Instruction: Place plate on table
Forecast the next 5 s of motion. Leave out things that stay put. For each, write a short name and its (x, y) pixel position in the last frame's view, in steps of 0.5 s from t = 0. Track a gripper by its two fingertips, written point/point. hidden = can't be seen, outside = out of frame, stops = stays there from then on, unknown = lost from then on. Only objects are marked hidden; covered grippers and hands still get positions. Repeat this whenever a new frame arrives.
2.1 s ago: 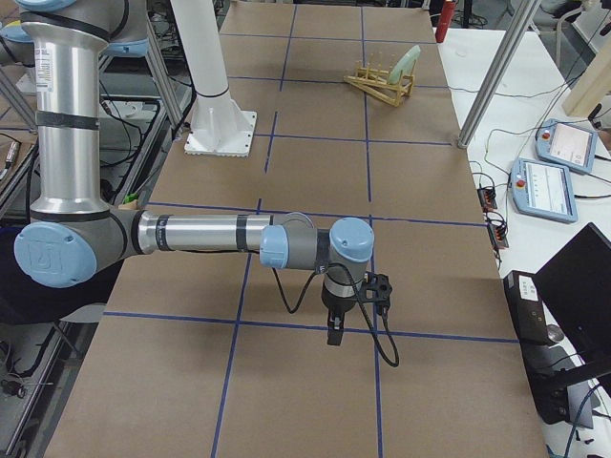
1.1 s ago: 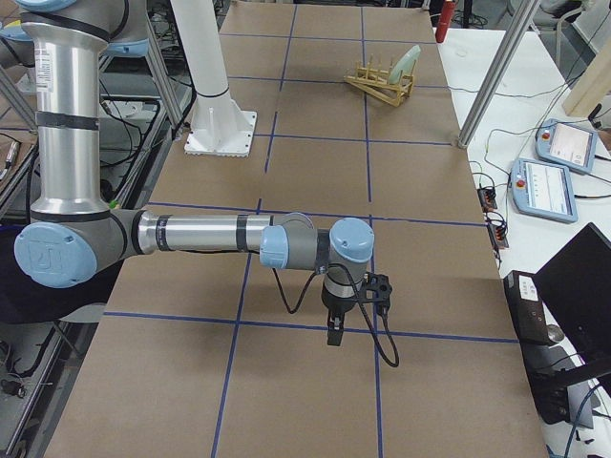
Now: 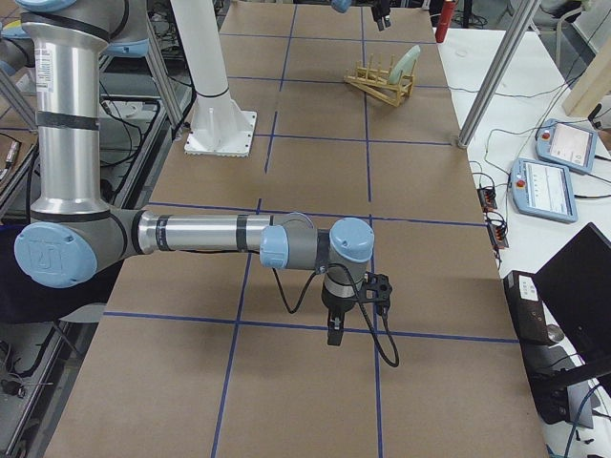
pale green plate: (404, 65) (404, 65) (404, 65) (404, 65) (404, 65) (403, 66) (402, 63) (403, 45) (404, 27) (386, 30) (362, 43)
robot's left gripper: (381, 34)/(387, 30) (386, 53)/(399, 44) (392, 59)/(406, 49) (397, 62)/(410, 53) (401, 62)/(408, 58) (404, 60)/(406, 58) (408, 52)/(408, 52) (412, 33)/(412, 33) (413, 10)/(413, 10) (403, 3)/(404, 3) (362, 43)/(362, 43)

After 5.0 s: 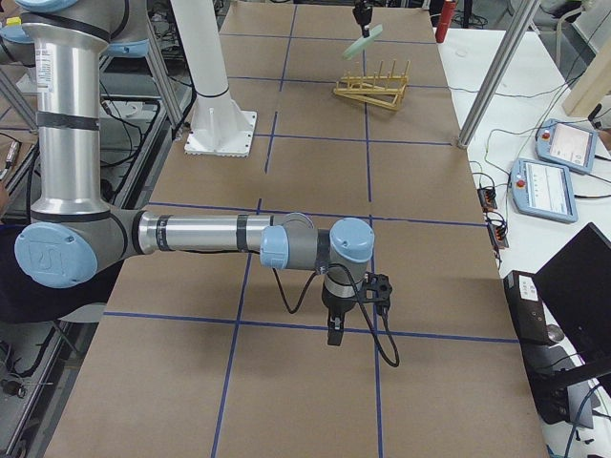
pale green plate: (363, 42) (335, 72) (319, 92) (314, 103) (312, 107) stops
robot's left gripper: (364, 41)/(364, 41) (322, 82)/(322, 83) (305, 105)/(305, 106) (302, 113)/(301, 114) (308, 99)/(302, 110) (347, 58)/(339, 69) (374, 19)/(364, 30) outside outside stops

